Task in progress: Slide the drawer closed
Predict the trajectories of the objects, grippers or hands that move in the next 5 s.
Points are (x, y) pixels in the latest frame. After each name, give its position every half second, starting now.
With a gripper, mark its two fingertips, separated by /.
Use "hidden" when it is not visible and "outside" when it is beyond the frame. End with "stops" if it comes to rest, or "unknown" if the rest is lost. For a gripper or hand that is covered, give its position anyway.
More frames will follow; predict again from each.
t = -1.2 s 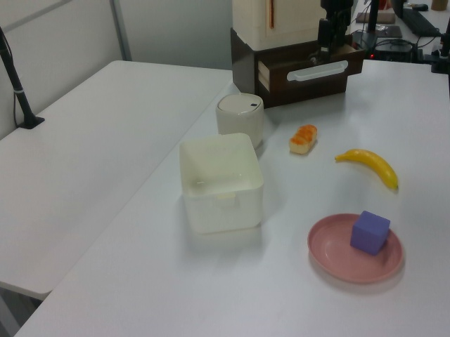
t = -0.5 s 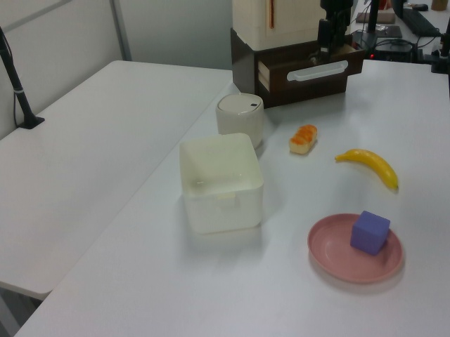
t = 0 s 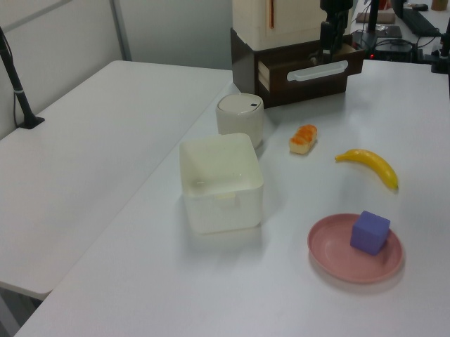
dark brown drawer with white handle: (311, 68) (311, 68) (311, 68) (311, 68) (311, 68) (310, 67) (307, 64) (302, 59) stops
gripper: (337, 49)/(328, 62) (332, 65)/(332, 66) (333, 70)/(332, 70) (325, 89)/(324, 89) (321, 99)/(321, 99) (324, 88)/(324, 88) (322, 85)/(322, 85) (319, 77)/(319, 77) (318, 76)/(318, 76) (312, 76)/(312, 77) (305, 82)/(305, 82)

